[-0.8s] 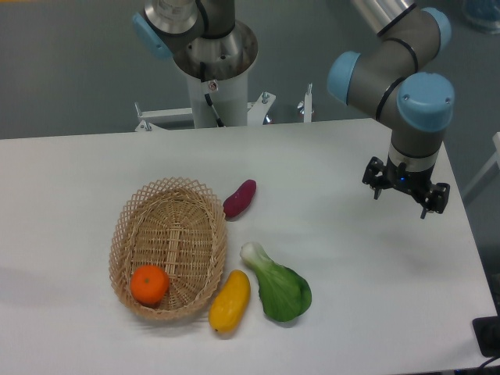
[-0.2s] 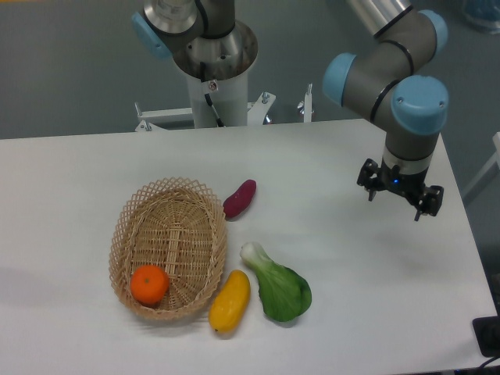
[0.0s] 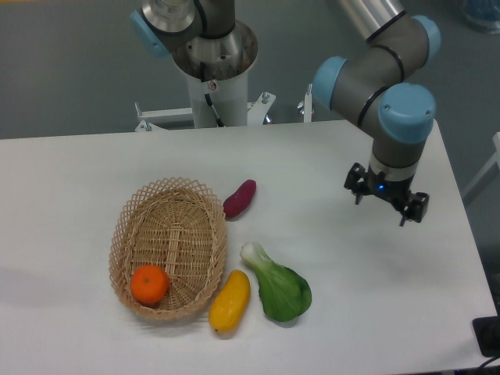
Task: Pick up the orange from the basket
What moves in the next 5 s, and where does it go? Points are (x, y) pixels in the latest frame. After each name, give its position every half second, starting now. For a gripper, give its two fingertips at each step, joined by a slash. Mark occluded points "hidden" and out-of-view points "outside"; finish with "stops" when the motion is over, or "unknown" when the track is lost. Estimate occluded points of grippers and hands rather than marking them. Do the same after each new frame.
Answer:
orange: (149, 284) (149, 284) (149, 284) (149, 284) (149, 284) (149, 284) (157, 285) (174, 282) (201, 279) (268, 270) (334, 247)
gripper: (401, 224)/(360, 204) (335, 239)/(296, 214) (247, 268)/(210, 240) (197, 281)/(158, 257) (181, 285)/(142, 263) (170, 286)/(132, 264) (165, 296)/(134, 281) (151, 285)/(140, 280) (213, 285)/(200, 278) (262, 282)/(249, 275) (350, 252)/(336, 249)

